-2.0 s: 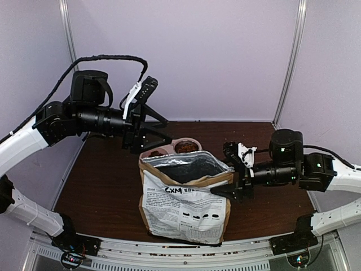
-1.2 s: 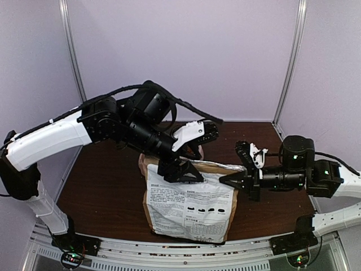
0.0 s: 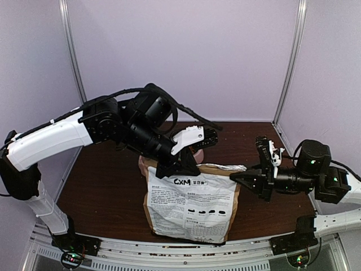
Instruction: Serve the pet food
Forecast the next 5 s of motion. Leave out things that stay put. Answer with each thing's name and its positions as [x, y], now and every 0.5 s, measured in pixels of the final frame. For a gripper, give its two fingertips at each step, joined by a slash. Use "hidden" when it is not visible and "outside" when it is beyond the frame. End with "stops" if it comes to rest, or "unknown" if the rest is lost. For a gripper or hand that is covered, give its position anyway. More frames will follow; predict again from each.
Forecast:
white and brown pet food bag: [191, 201] [191, 201] [191, 202] [191, 202] [191, 202] [192, 202] [191, 202] [191, 202] [195, 202] [199, 202] [202, 202]
robot's left gripper: [198, 173]/[198, 174] [212, 167]/[212, 177] [217, 174]/[217, 174] [218, 171]/[218, 177] [228, 173]/[228, 181] [226, 172]/[227, 178] [215, 174]/[215, 174] [215, 174]/[215, 175] [201, 171]/[201, 172] [194, 168]/[194, 169] [184, 161]/[184, 164]
robot's right gripper: [231, 176]/[231, 174] [231, 175]/[232, 174] [236, 176]/[237, 169] [233, 175]/[233, 174] [233, 175]/[233, 174] [234, 175]/[234, 174] [232, 175]/[232, 174] [220, 177]/[220, 176] [225, 176]/[225, 175] [228, 176]/[228, 175] [232, 175]/[232, 174]

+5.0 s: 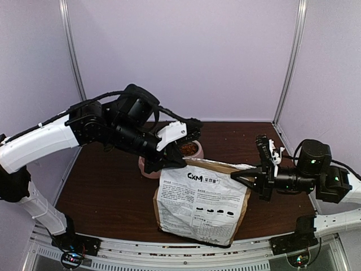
white and brown pet food bag: [202, 202] [205, 202] [207, 203] [209, 203] stops
robot's left gripper: [184, 161]/[184, 164] [174, 155]/[174, 156] [175, 165]/[176, 165] [158, 146]/[161, 162] [165, 152]/[165, 164] [173, 164]/[173, 164] stops
robot's right gripper: [232, 175]/[232, 174] [235, 175]/[236, 174] [235, 171]/[239, 156] [203, 172]/[210, 156] [191, 171]/[192, 170] [191, 172]/[191, 171] [178, 170]/[180, 166] [176, 168]/[177, 167] [185, 172]/[187, 167] [196, 175]/[197, 172] [212, 177]/[213, 175]

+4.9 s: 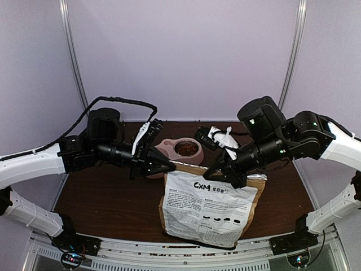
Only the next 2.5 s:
white and brown pet food bag: [210, 205] [209, 204] [218, 195] [237, 179] [260, 158] [262, 156]
robot's left gripper: [174, 166]/[174, 166] [173, 163]/[173, 164] [172, 160]/[172, 160] [172, 133]/[175, 147] [131, 124]/[140, 130] [75, 126]/[92, 124]
robot's right gripper: [207, 177]/[207, 175] [217, 177]/[219, 174] [226, 171]/[227, 170] [259, 148]/[260, 148] [284, 133]/[284, 133] [279, 113]/[298, 115]

